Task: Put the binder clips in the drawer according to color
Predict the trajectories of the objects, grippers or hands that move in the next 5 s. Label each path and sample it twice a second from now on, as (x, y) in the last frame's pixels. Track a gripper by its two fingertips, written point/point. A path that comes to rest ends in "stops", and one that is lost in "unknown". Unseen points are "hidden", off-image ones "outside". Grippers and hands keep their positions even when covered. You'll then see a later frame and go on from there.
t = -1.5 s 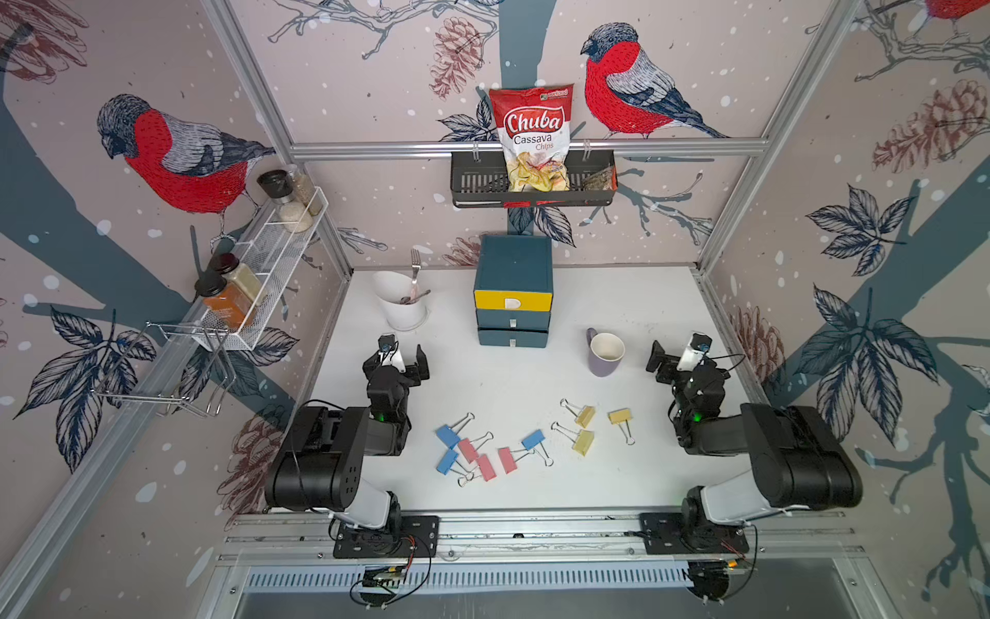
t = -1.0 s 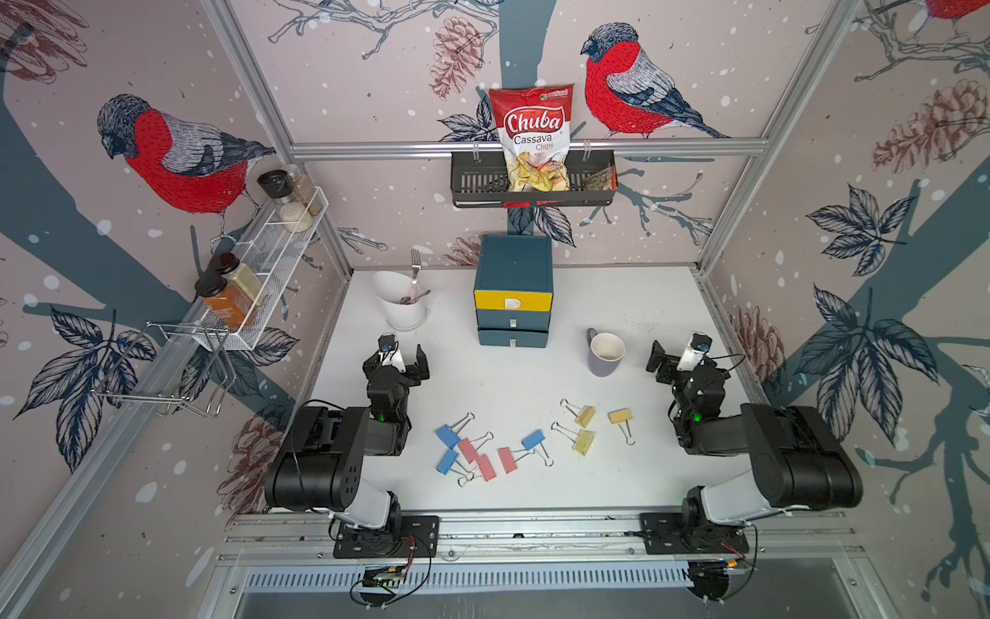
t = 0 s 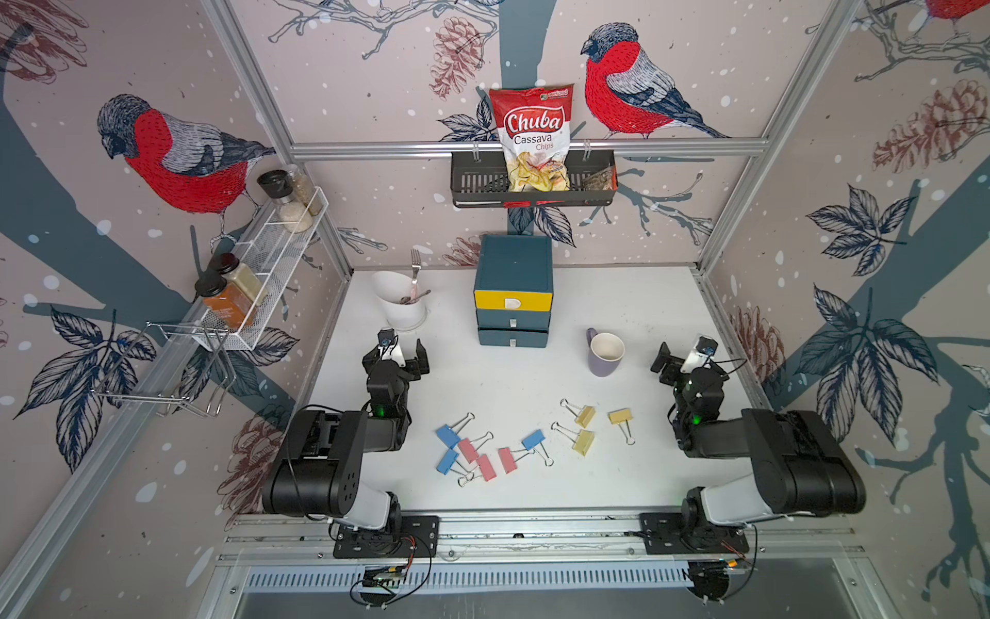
robot's left gripper: (381, 346)/(418, 341) (383, 350)/(420, 346) (380, 340)/(418, 335) (352, 279)/(394, 264) (474, 340)/(488, 324) (506, 324)/(513, 307) (509, 318)/(514, 299) (510, 316)/(513, 299) (510, 314)/(513, 297) (509, 306)/(512, 291) (510, 304)/(512, 293)
robot's right gripper: (663, 345)/(702, 355) (670, 343)/(709, 357) (670, 342)/(709, 356) (711, 281)/(756, 299) (648, 305)/(676, 321) (628, 326)/(654, 338) (630, 329)/(656, 340) stops

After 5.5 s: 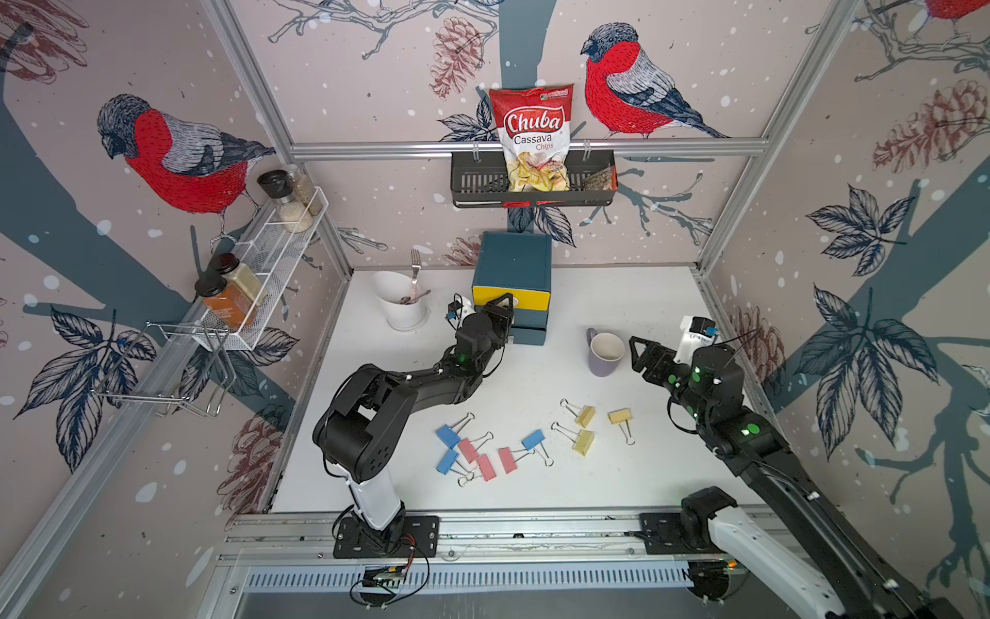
yellow drawer: (512, 274) (512, 288) (512, 301) stops
yellow binder clip: (577, 439) (577, 439) (577, 439) (577, 439) (577, 439) (577, 439) (576, 439) (575, 439) (570, 426) (559, 392) (548, 357)
robot's left gripper: (509, 305)/(510, 295) (509, 324)/(511, 314) (508, 336)/(510, 326) (508, 341)/(509, 331) (508, 347)/(513, 326) (507, 364)/(515, 338) (491, 374)/(499, 348) (481, 379)/(489, 353) (478, 381)/(487, 355) (475, 384)/(486, 358) (458, 384)/(480, 368)
robot's right gripper: (632, 339)/(657, 348) (629, 348)/(653, 358) (620, 377)/(647, 389) (612, 398)/(642, 408) (594, 418)/(621, 422) (572, 442)/(602, 436) (565, 441)/(597, 431) (558, 460)/(586, 447) (561, 452)/(583, 442) (566, 455)/(582, 448) (542, 370)/(563, 366)

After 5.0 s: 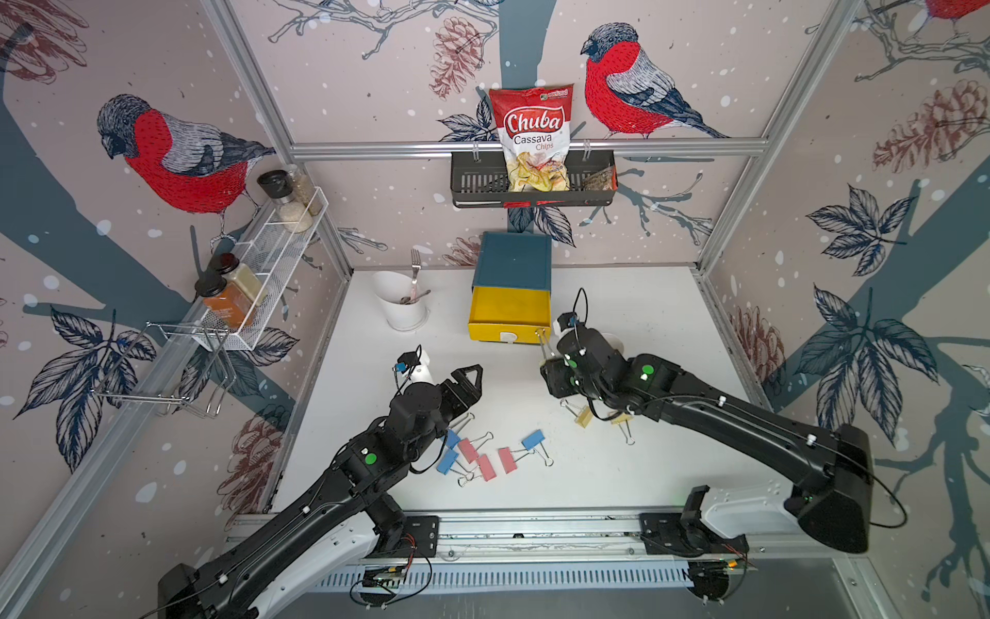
yellow binder clip: (548, 357) hidden hidden (526, 316) stops
robot's right gripper: (542, 370)/(563, 366) (523, 303)/(543, 301) (515, 313)/(543, 309) (547, 325)/(578, 322) (571, 410)/(599, 414) (570, 421)/(594, 428) (574, 418)/(596, 424) stops

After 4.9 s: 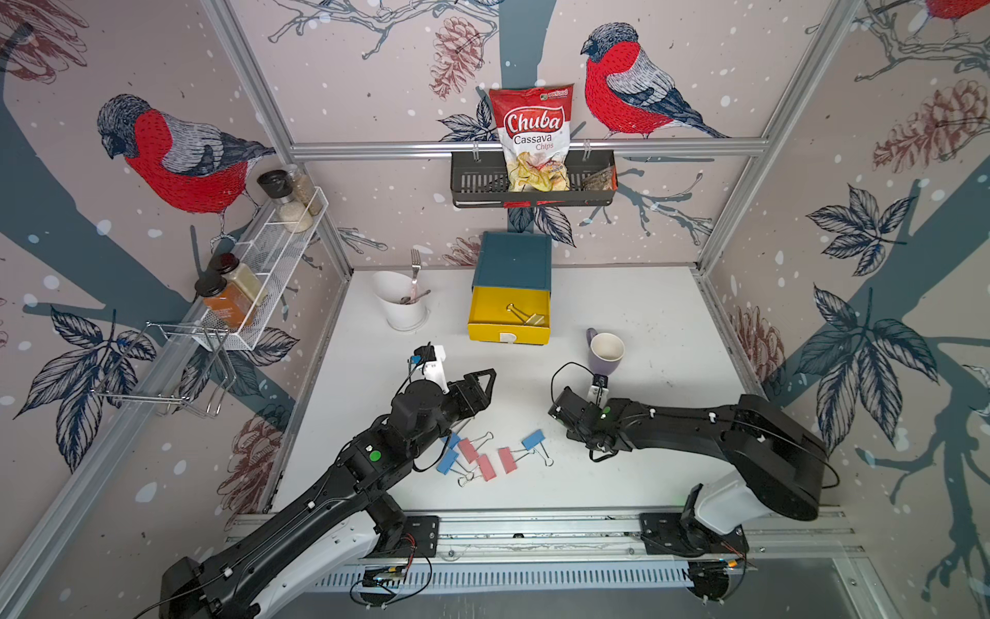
yellow binder clip: hidden hidden hidden hidden hidden (558, 340) (526, 308) (507, 317) stops
robot's right gripper: (579, 422)/(594, 426) (579, 420)/(594, 423) (579, 421)/(591, 422) (584, 426)/(595, 427) (583, 408)/(595, 409) (562, 340)/(574, 342) (525, 304)/(536, 305) (518, 305)/(545, 306) (600, 383)/(636, 392) (606, 398)/(640, 414) (594, 406)/(627, 418)

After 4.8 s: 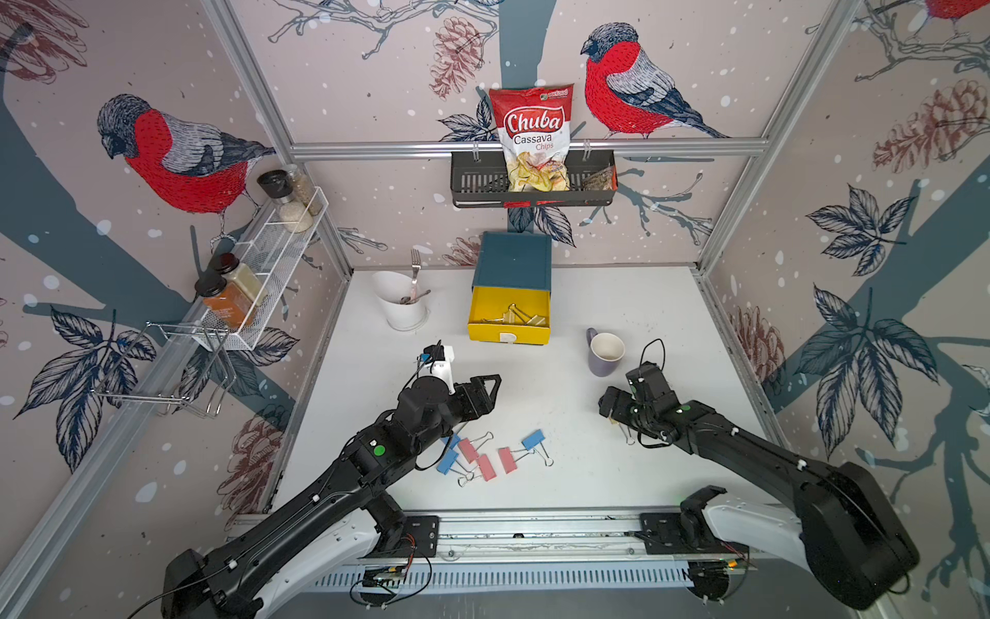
yellow binder clip: (622, 421) (616, 421) (610, 422) (605, 423) (603, 426) (600, 399) (557, 316) hidden hidden (523, 313) (527, 308)
robot's left gripper: (474, 385)/(499, 378) (474, 385)/(499, 378) (474, 386)/(499, 379) (475, 386)/(499, 378) (476, 385)/(500, 377) (479, 389)/(504, 381) (486, 394)/(508, 385) (494, 386)/(515, 377) (498, 362)/(514, 352) (500, 344)/(515, 335) (502, 336)/(511, 330)
robot's right gripper: (600, 402)/(633, 416) (583, 412)/(615, 420) (584, 418)/(615, 420) (587, 417)/(615, 417) (590, 416)/(610, 415) (584, 384)/(604, 385) (539, 297)/(560, 297) (510, 285)/(530, 278) (505, 299)/(527, 289) (518, 292)/(546, 283) (552, 330)/(577, 326)

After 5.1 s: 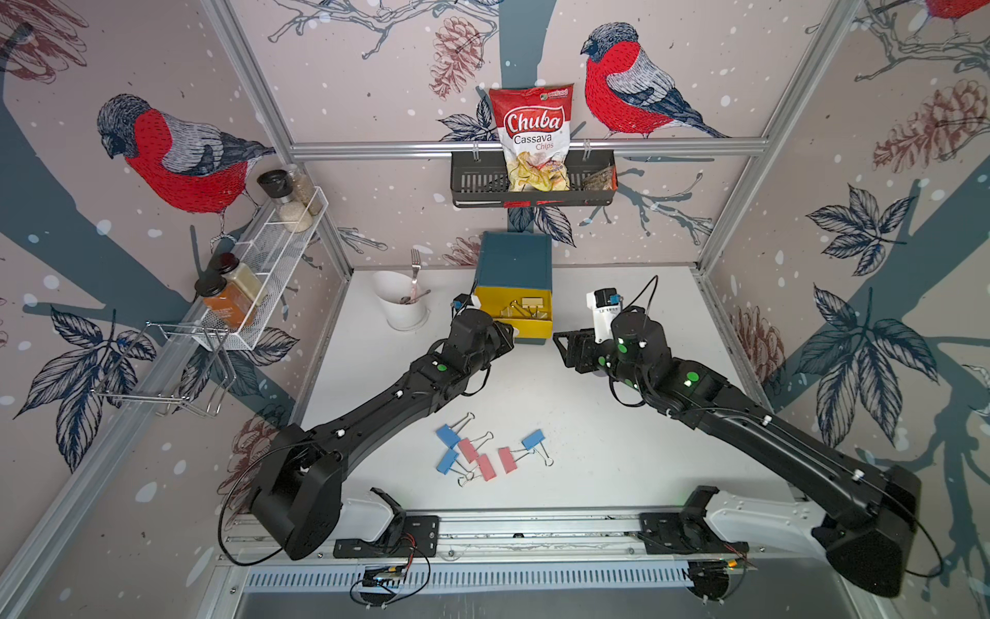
yellow drawer: (512, 300) (514, 285) (514, 276) stops
teal drawer: hidden (514, 292) (514, 292) (514, 292) (514, 292) (514, 292) (514, 294) (514, 303) (514, 316) (513, 324) (512, 326)
robot's left gripper: (504, 332)/(512, 327) (510, 313)/(516, 310) (512, 303)/(518, 299) (506, 310)/(521, 301) (503, 338)/(512, 330) (511, 330)/(518, 321) (515, 321)/(515, 320) (514, 333)/(514, 333) (512, 350)/(512, 349) (511, 358)/(511, 357) (504, 367)/(513, 354)
robot's right gripper: (554, 336)/(579, 332) (556, 354)/(578, 351) (549, 364)/(566, 363) (550, 372)/(566, 371) (552, 376)/(569, 375) (555, 377)/(571, 377) (556, 379)/(573, 379) (550, 392)/(569, 390) (524, 433)/(553, 419) (521, 445)/(550, 427) (520, 446)/(545, 430)

